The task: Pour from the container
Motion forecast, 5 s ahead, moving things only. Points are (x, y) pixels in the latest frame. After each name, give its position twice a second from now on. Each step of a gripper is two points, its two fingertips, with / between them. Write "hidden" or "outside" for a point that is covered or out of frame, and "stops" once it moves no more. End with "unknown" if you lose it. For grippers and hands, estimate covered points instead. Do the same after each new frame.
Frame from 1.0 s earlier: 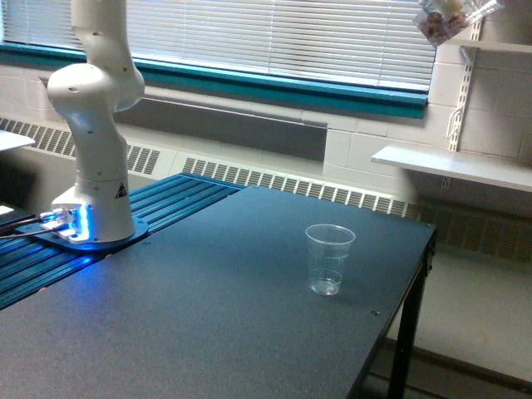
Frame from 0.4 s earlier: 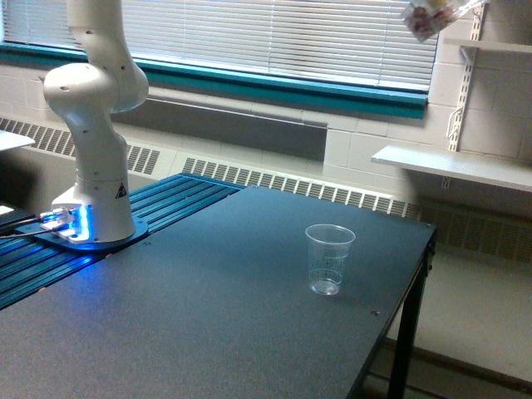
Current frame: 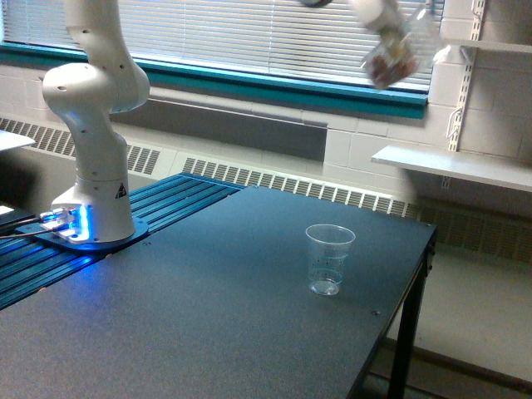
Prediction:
clear plastic cup: (402, 52) (352, 121) (331, 144) (308, 165) (291, 189) (282, 202) (291, 192) (299, 185) (305, 182) (305, 191) (312, 189)
small wrapped candies: (391, 69) (337, 138) (316, 158) (294, 173) (278, 196) (270, 208) (279, 199) (286, 190) (291, 186) (292, 194) (300, 193)
gripper: (401, 60)/(402, 60) (342, 131)/(345, 130) (325, 152)/(327, 151) (302, 169)/(304, 168) (283, 196)/(285, 195) (276, 207)/(278, 206) (288, 194)/(290, 193) (290, 190)/(292, 189) (299, 183)/(301, 182) (294, 193)/(297, 192) (304, 189)/(306, 188)

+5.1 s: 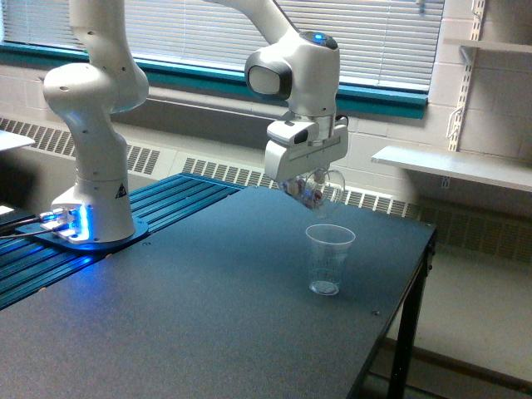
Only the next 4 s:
clear plastic cup: (313, 188) (313, 193) (312, 199) (312, 202) (313, 199) (313, 196) (314, 196) (316, 201) (318, 199)
small wrapped candies: (303, 192) (307, 202) (316, 234) (324, 269) (327, 281) stops
gripper: (304, 189)/(307, 188) (302, 193)/(305, 191) (301, 198)/(304, 196) (300, 200)/(303, 198) (300, 197)/(304, 195) stops

